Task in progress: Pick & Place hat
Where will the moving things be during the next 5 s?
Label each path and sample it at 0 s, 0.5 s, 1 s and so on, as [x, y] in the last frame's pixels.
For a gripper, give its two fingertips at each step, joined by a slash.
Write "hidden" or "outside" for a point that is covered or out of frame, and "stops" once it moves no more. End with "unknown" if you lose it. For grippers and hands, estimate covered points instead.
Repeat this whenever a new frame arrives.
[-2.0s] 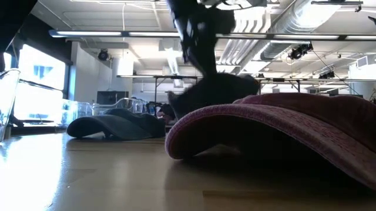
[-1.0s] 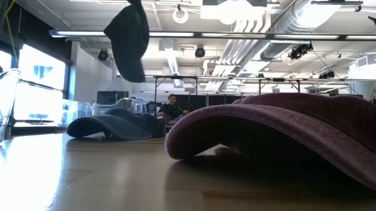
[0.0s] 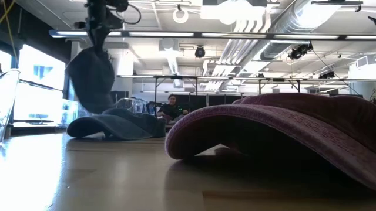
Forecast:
dark gray baseball cap: [91, 79] [81, 90] [80, 93] stops
robot's left gripper: [99, 53]/[99, 53] [92, 69]/[92, 69] [92, 68]/[92, 68] [86, 69]/[86, 69] [83, 66]/[91, 69] [91, 44]/[98, 44] [137, 11]/[140, 7] [135, 40]/[138, 34] [142, 23]/[143, 15] [140, 23]/[141, 14] [139, 22]/[140, 13]
robot's right gripper: outside outside outside outside outside outside outside outside outside/[302, 14] outside outside/[356, 56]

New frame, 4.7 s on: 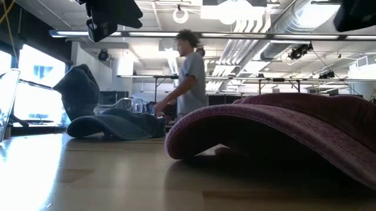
maroon baseball cap: [291, 138] [283, 134] [268, 117] [212, 23] [214, 9] [201, 12] [188, 15] [197, 41] [208, 58] [214, 46] [210, 44]
robot's left gripper: [141, 23]/[141, 15] [134, 17]/[134, 8] outside outside outside outside outside [129, 46]/[129, 46] [165, 30]/[165, 30] [167, 3]/[167, 3] [154, 18]/[154, 18]
robot's right gripper: outside [353, 90]/[304, 102] [289, 97]/[287, 98] outside outside outside [239, 25]/[242, 44] outside outside [196, 48]/[196, 48] [196, 30]/[196, 30]

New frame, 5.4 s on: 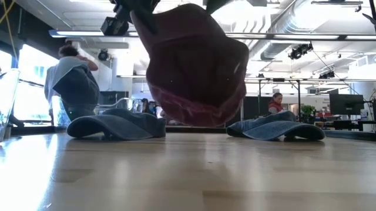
maroon baseball cap: [194, 67] [176, 72] [179, 66] [197, 54] [207, 46] [203, 75] [229, 87] [189, 43] [174, 26] [180, 26] [177, 25]
robot's left gripper: [155, 33]/[155, 33] [144, 33]/[144, 33] [146, 31]/[146, 31] [156, 26]/[156, 26] [164, 20]/[164, 20] [167, 30]/[169, 22] [153, 10]/outside outside outside [168, 29]/[168, 29] [169, 3]/[169, 3]
robot's right gripper: [210, 24]/[210, 24] [237, 53]/[237, 53] [270, 23]/[270, 23] outside outside/[210, 14] [207, 33]/[208, 34] [240, 55]/[240, 56] [217, 56]/[218, 57] [208, 39]/[208, 40] [210, 27]/[210, 27] [213, 26]/[213, 26]

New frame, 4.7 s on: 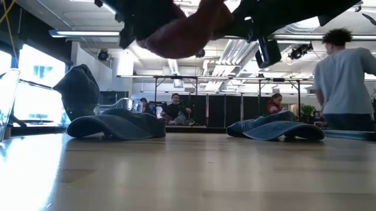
maroon baseball cap: [182, 26] [173, 25] [174, 27] [178, 13] [175, 47] [177, 45] [170, 25] [167, 26] [167, 25] [167, 19] [166, 19]
robot's left gripper: [178, 36]/[178, 36] outside [157, 22]/[157, 22] outside outside [187, 17]/[187, 17] [194, 6]/[194, 6] outside outside [149, 7]/[149, 7] outside
robot's right gripper: [212, 26]/[212, 27] [213, 27]/[213, 28] [213, 34]/[214, 34] [207, 8]/[207, 9] [218, 46]/[218, 47] [212, 36]/[212, 37] [209, 24]/[209, 25] [210, 28]/[210, 29] [210, 30]/[210, 31] [209, 21]/[209, 22] [212, 22]/[212, 22]

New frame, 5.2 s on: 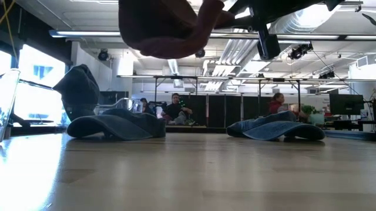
maroon baseball cap: [170, 26] [168, 19] [167, 12] [179, 29] [191, 46] [185, 57] [173, 65] [162, 73] [166, 64] [175, 57] [184, 53]
robot's left gripper: outside outside outside outside outside [173, 27]/[183, 9] [180, 29]/[180, 27] [165, 49]/[165, 49] [174, 50]/[174, 50] [179, 48]/[179, 48] [184, 42]/[184, 41]
robot's right gripper: [213, 24]/[213, 25] [212, 21]/[212, 22] [211, 15]/[211, 16] [214, 31]/[214, 32] [222, 45]/[223, 45] [227, 37]/[227, 37] [225, 32]/[227, 34] outside/[230, 4] outside [166, 31]/[166, 31] [170, 54]/[170, 54]

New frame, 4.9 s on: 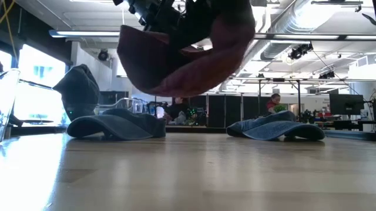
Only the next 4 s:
maroon baseball cap: [185, 54] [182, 50] [196, 69] [209, 87] [214, 91] [217, 69] [241, 53] [212, 22] [209, 17]
robot's left gripper: [183, 45]/[183, 44] [183, 42]/[183, 42] [185, 62]/[185, 62] [195, 76]/[195, 76] [194, 77]/[194, 77] [201, 69]/[201, 68] [202, 43]/[207, 27] outside outside
robot's right gripper: [169, 52]/[169, 52] [169, 40]/[169, 40] outside [223, 100]/[201, 83] [237, 131]/[219, 113] [220, 118]/[218, 116] outside outside outside

